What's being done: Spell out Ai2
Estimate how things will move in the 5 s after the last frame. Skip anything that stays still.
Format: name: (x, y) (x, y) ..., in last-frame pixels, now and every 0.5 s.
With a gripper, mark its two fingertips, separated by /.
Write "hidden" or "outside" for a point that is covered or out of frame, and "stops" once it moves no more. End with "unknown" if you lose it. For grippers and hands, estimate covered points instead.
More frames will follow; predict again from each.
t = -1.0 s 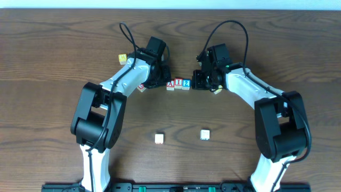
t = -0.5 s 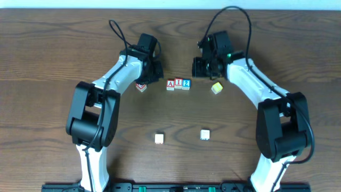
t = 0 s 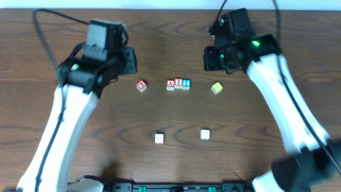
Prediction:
left gripper: (133, 50)/(113, 51) (120, 95)/(87, 96) (126, 108)/(82, 109) (119, 111)/(76, 113) (104, 120)/(65, 127) (107, 121)/(71, 127) (112, 120)/(76, 125) stops
right gripper: (206, 54)/(216, 54) (223, 93)/(250, 93) (220, 111)/(261, 110) (220, 111)/(261, 110) (221, 111)/(261, 110) (221, 111)/(261, 110) (221, 111)/(261, 110) (221, 111)/(261, 110) (222, 112)/(264, 111) (231, 115)/(276, 114) (230, 130)/(271, 130)

